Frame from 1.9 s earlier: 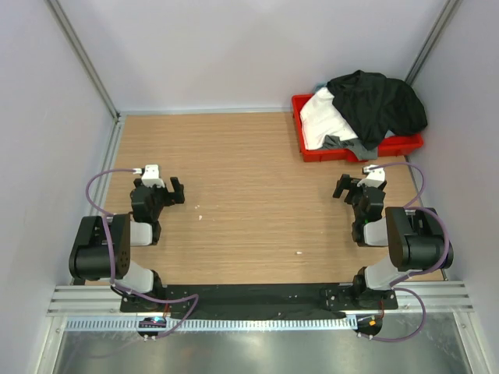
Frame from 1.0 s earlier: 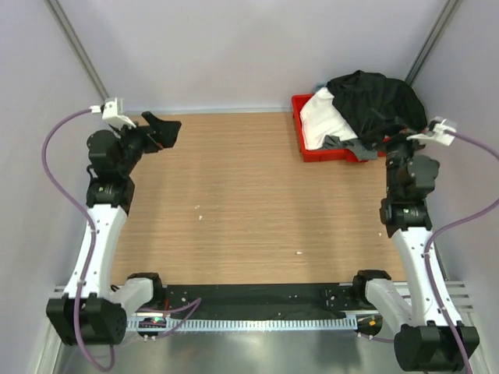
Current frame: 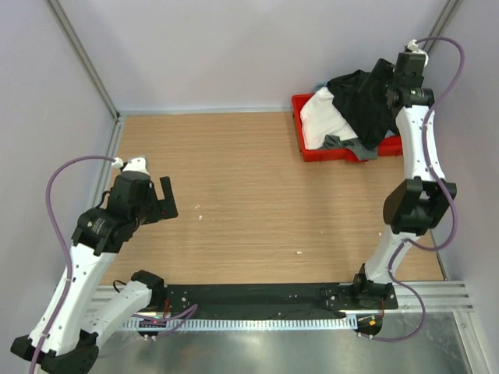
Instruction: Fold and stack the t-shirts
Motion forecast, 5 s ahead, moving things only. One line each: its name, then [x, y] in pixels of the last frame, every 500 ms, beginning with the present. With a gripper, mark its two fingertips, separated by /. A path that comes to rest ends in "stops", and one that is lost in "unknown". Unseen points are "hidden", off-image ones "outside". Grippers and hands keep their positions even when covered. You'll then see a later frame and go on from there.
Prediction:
black t-shirt: [378, 104] [378, 104] [378, 104] [330, 132] [181, 224] [170, 227] stops
robot's left gripper: [143, 211]/[174, 205] [138, 212]/[169, 205] [134, 212]/[165, 205] [127, 217]/[157, 207] [130, 214]/[160, 204] [133, 213]/[163, 203] [133, 213]/[163, 202] [130, 214]/[160, 202] stops
robot's right gripper: [362, 89]/[385, 101] [338, 108]/[360, 115] [357, 109]/[357, 109] [244, 107]/[248, 106] [249, 165]/[276, 158] [234, 197]/[257, 193] [202, 203]/[220, 196] [203, 210]/[215, 203] [217, 209]/[220, 208] [272, 216]/[279, 213] [214, 197]/[226, 191]

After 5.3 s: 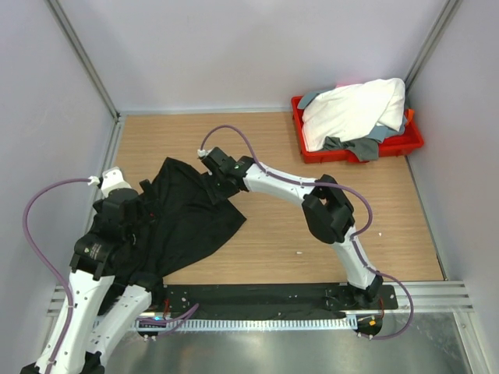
black t-shirt: [172, 227] [172, 227] [172, 227] [172, 227] [172, 225] [191, 208] [261, 174] [265, 172] [266, 172] [267, 178] [262, 189]
robot's left gripper: [129, 213]/[158, 200] [128, 212]/[157, 198] [127, 212]/[156, 199] [126, 213]/[156, 199] [127, 213]/[156, 199] [132, 210]/[162, 198] [173, 213]/[200, 207] [226, 231]/[254, 231] [267, 223]/[276, 224] [237, 170]/[246, 170] [192, 207]/[216, 207]
robot's right gripper: [213, 201]/[224, 196] [214, 208]/[225, 202] [219, 213]/[227, 209] [219, 211]/[225, 208] [221, 209]/[222, 209] [256, 173]/[256, 173] [323, 182]/[323, 182] [319, 178]/[319, 178] [321, 180]/[321, 180] [333, 155]/[334, 155] [325, 158]/[326, 158]

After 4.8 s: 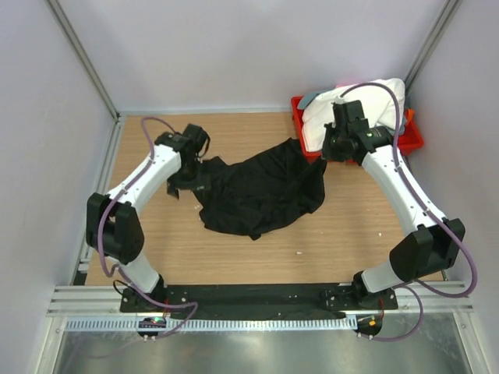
robot's left gripper: [181, 197]/[205, 195] [202, 232]/[230, 231] [203, 226]/[224, 221] [216, 221]/[217, 221] [215, 171]/[219, 170] [207, 190]/[225, 190] [204, 227]/[222, 223] [216, 221]/[231, 216] [210, 218]/[229, 212] [211, 220]/[222, 217] [217, 214]/[217, 214]
robot's right gripper: [324, 156]/[325, 156] [323, 157]/[323, 157] [322, 166]/[322, 166] [324, 170]/[324, 170] [325, 165]/[325, 165] [324, 161]/[325, 161] [322, 171]/[322, 171] stops

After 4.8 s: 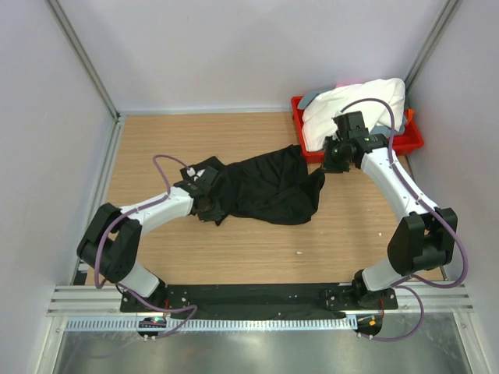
black t-shirt: [259, 187] [258, 192] [253, 198] [249, 200] [247, 202] [246, 203] [246, 202] [238, 196] [281, 230] [269, 226] [240, 206]
robot's left gripper: [216, 218]/[217, 218] [211, 204]/[211, 204] [203, 221]/[206, 220] [199, 230]/[212, 226] [181, 248]/[197, 241] [180, 249]/[192, 243] [188, 237]/[188, 237] [161, 187]/[162, 187] [73, 193]/[73, 193] [82, 112]/[82, 112] [151, 148]/[160, 145]
robot's right gripper: [321, 170]/[322, 170] [322, 170]/[322, 170] [325, 169]/[325, 169] [324, 175]/[325, 175] [323, 181]/[323, 181] [321, 182]/[322, 182] [321, 182]/[321, 182] [336, 161]/[336, 161] [420, 203]/[421, 203] [402, 85]/[403, 85] [301, 150]/[319, 155]

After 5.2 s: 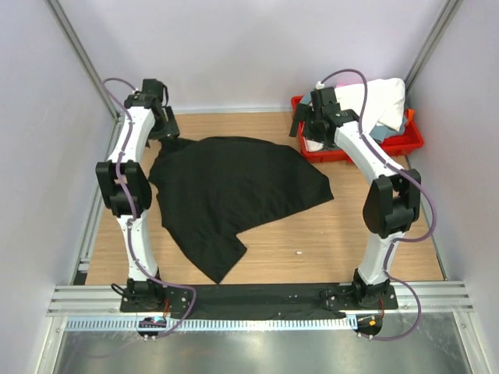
black t-shirt: [225, 192] [226, 179] [226, 179] [226, 179] [226, 179] [226, 179] [221, 179] [220, 180] [220, 182] [220, 184] [218, 187]
robot's left gripper: [152, 146]/[174, 139] [172, 189]/[196, 181] [186, 235]/[206, 227] [182, 236]/[201, 226] [182, 258]/[199, 246] [198, 249]/[198, 248] [191, 246]/[191, 246] [187, 239]/[187, 239] [177, 229]/[177, 229] [172, 234]/[172, 234] [172, 239]/[172, 239]
robot's right gripper: [292, 135]/[317, 140] [286, 162]/[311, 166] [283, 200]/[306, 202] [269, 237]/[292, 237] [301, 197]/[326, 204] [308, 196]/[327, 204] [307, 192]/[315, 196] [310, 196]/[310, 196] [322, 192]/[322, 192] [307, 209]/[331, 217] [305, 213]/[313, 216]

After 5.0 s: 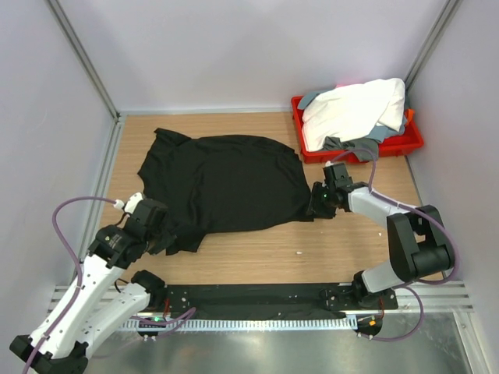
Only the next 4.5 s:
black t-shirt: [218, 187] [218, 195] [218, 203] [218, 203] [218, 203] [218, 203] [218, 203] [219, 203] stops
robot's left gripper: [172, 239]/[172, 239] [166, 250]/[167, 250] [154, 249]/[180, 232] [175, 250]/[199, 237] [180, 244]/[203, 231] [181, 244]/[203, 232] [181, 244]/[204, 231] [181, 244]/[204, 231] [181, 245]/[204, 233] [175, 248]/[198, 236]
robot's right gripper: [305, 213]/[313, 216] [311, 223]/[311, 223] [301, 230]/[322, 238] [282, 159]/[297, 162] [282, 154]/[294, 154] [283, 155]/[293, 156] [286, 156]/[287, 156] [287, 143]/[287, 143] [288, 129]/[289, 129] [290, 114]/[313, 119]

